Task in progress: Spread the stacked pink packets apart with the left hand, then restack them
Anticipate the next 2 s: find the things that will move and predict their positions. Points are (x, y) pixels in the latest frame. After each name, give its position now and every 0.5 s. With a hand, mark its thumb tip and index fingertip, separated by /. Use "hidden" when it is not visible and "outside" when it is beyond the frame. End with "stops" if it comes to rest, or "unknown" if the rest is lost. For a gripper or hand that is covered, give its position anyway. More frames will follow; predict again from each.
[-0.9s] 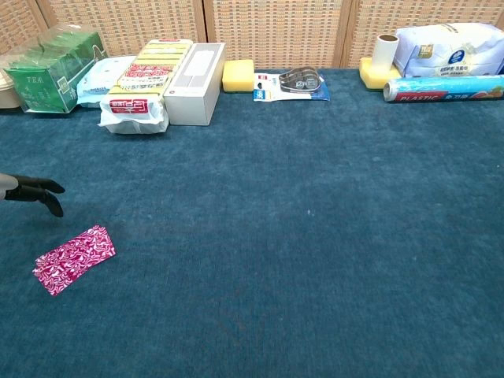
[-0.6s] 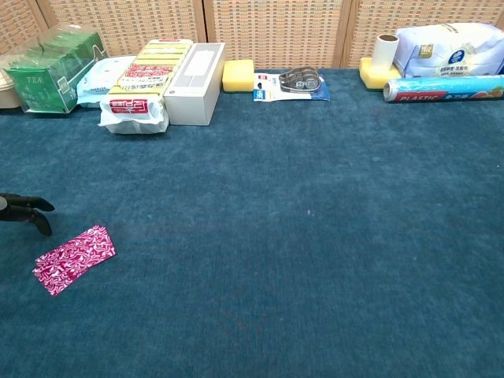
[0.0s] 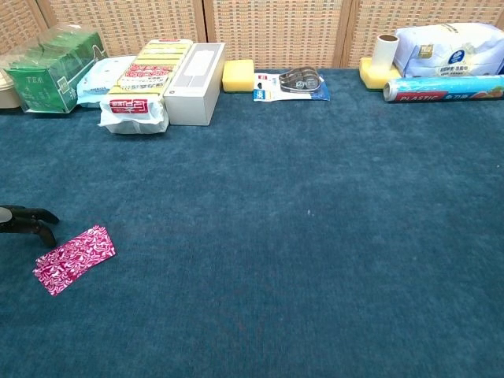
left hand: (0, 301)/(54, 246) (0, 307)/(54, 255) (0, 293)/(46, 237) (17, 276)/(94, 191) outside

